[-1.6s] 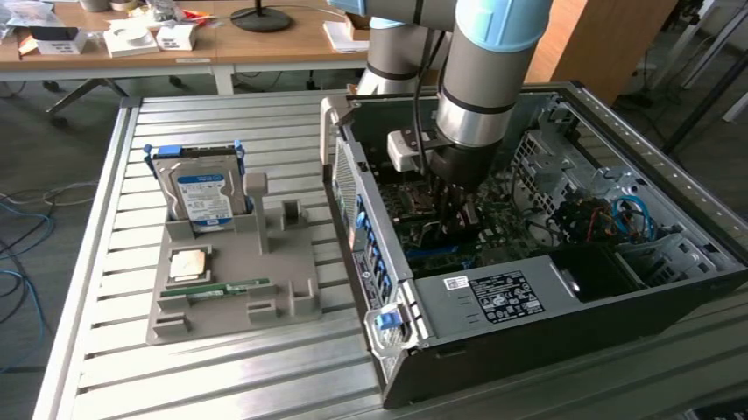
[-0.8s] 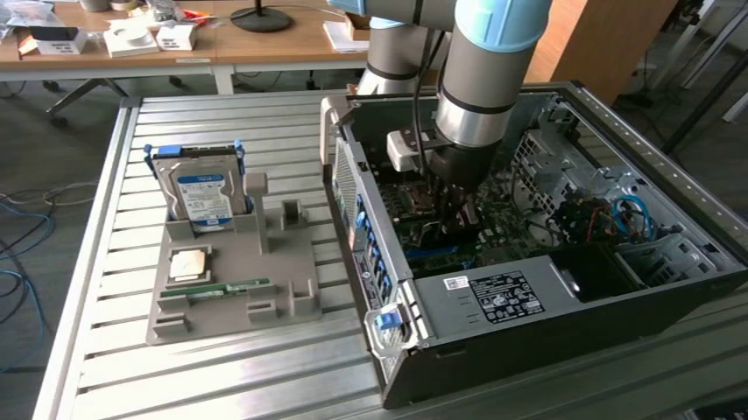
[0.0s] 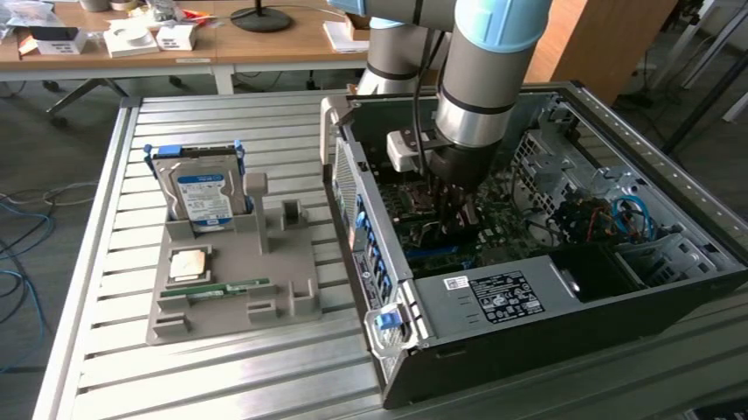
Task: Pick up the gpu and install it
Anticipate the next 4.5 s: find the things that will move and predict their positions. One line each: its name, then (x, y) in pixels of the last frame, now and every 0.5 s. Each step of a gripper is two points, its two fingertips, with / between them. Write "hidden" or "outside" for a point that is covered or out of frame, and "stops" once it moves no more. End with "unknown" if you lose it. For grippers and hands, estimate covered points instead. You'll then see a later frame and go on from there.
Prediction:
gripper: (438, 226)/(442, 235) (438, 226)/(442, 235) (438, 226)/(442, 235) (437, 224)/(442, 236) (437, 224)/(443, 236) (439, 219)/(445, 232) (441, 212)/(447, 225) (443, 205)/(449, 218) (445, 199)/(452, 212) (447, 193)/(454, 207)

